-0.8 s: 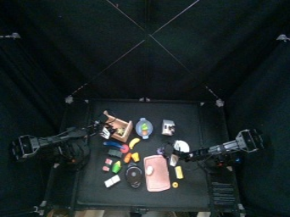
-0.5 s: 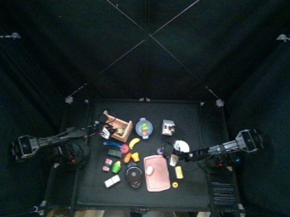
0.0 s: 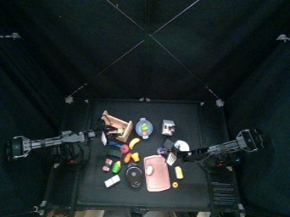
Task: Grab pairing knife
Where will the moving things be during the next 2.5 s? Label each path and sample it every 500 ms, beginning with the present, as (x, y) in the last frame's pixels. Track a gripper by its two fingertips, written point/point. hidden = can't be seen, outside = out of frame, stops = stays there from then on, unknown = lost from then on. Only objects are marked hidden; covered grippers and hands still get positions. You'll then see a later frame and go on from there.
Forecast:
robot's left gripper: (118, 129)/(121, 136) (120, 134)/(121, 142) (121, 137)/(121, 146) stops
robot's right gripper: (161, 154)/(165, 146) (165, 149)/(172, 143) (169, 145)/(178, 141) (169, 137)/(178, 134) (168, 134)/(177, 132) (169, 134)/(174, 133)

